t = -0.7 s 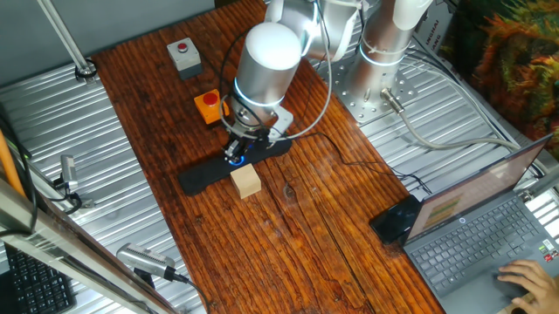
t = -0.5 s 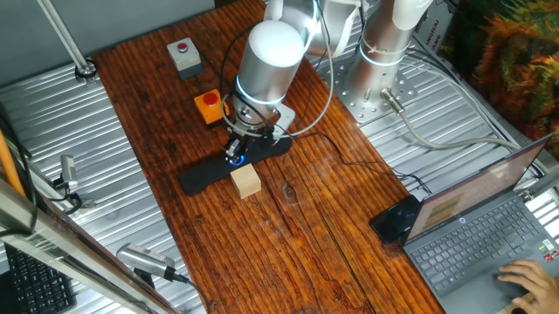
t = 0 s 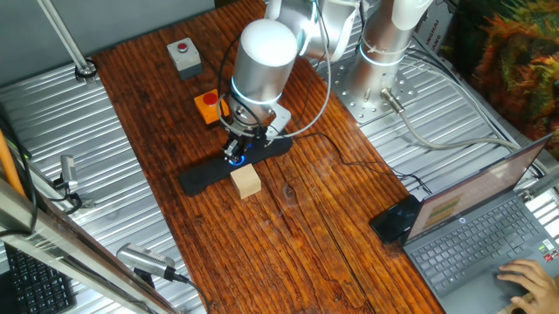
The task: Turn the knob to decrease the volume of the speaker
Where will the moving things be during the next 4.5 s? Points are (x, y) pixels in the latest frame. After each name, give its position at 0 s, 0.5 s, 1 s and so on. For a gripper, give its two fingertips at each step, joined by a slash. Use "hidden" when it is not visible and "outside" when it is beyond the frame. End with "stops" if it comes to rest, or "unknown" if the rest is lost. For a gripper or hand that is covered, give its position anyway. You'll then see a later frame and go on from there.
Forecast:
gripper: (238, 154)/(233, 159) (238, 154)/(233, 160) (240, 152)/(230, 161) (240, 152)/(230, 160) (240, 153)/(228, 159) (241, 153)/(227, 155) (240, 153)/(226, 150) (237, 151)/(226, 144) (233, 148)/(224, 139) (231, 148)/(224, 138)

